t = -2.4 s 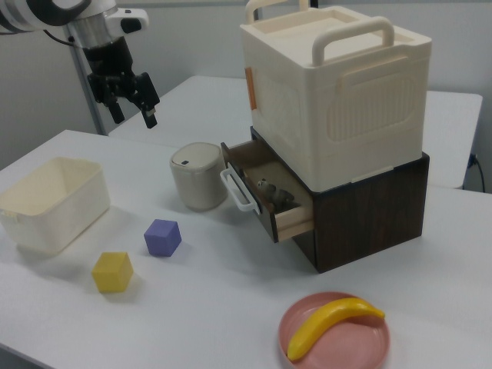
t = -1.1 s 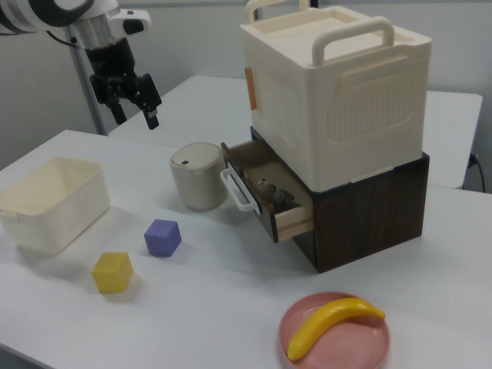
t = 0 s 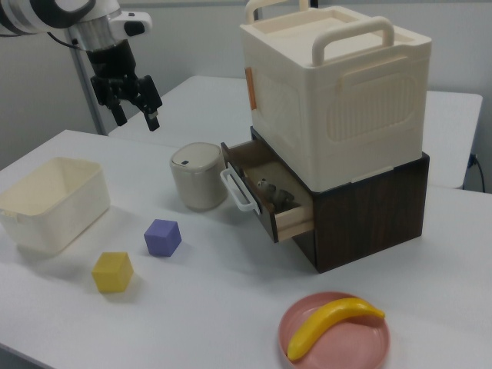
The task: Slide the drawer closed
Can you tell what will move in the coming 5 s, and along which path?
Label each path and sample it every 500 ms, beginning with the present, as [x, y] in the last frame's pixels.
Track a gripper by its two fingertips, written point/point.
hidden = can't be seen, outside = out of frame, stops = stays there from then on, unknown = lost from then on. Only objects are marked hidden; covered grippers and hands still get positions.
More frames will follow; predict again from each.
gripper: [154, 129]/[124, 125] [158, 130]/[128, 126] [161, 129]/[129, 127] [159, 130]/[129, 126] [157, 131]/[133, 123] [157, 135]/[137, 130] [148, 136]/[147, 136] [159, 126]/[159, 126] [180, 136]/[180, 136] [207, 177]/[207, 177] [228, 203]/[228, 203]

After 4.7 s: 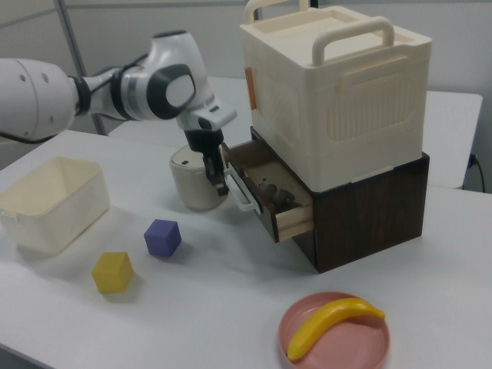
dark wooden drawer with white handle: [263, 190] [264, 189] [267, 188] [270, 188] [273, 186] [277, 185] [281, 183] [284, 182] [287, 181] stops
gripper: [224, 193]/[224, 192] [229, 203]/[229, 202] [231, 200]/[231, 200] [234, 199]/[234, 198] [240, 198]/[240, 198] [248, 194]/[248, 194] [253, 195]/[253, 194] [260, 193]/[260, 193] [263, 193]/[263, 192] [266, 195]/[266, 195] [269, 196]/[269, 195]

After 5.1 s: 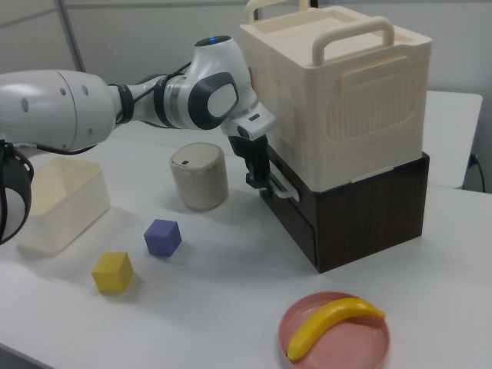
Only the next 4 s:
gripper: [269, 196]/[269, 195] [269, 196]/[270, 195] [239, 174]/[238, 171] [170, 151]/[156, 148] [153, 130]/[118, 136] [149, 132]/[113, 139] [150, 128]/[114, 134] [144, 129]/[107, 132] [142, 128]/[109, 129]

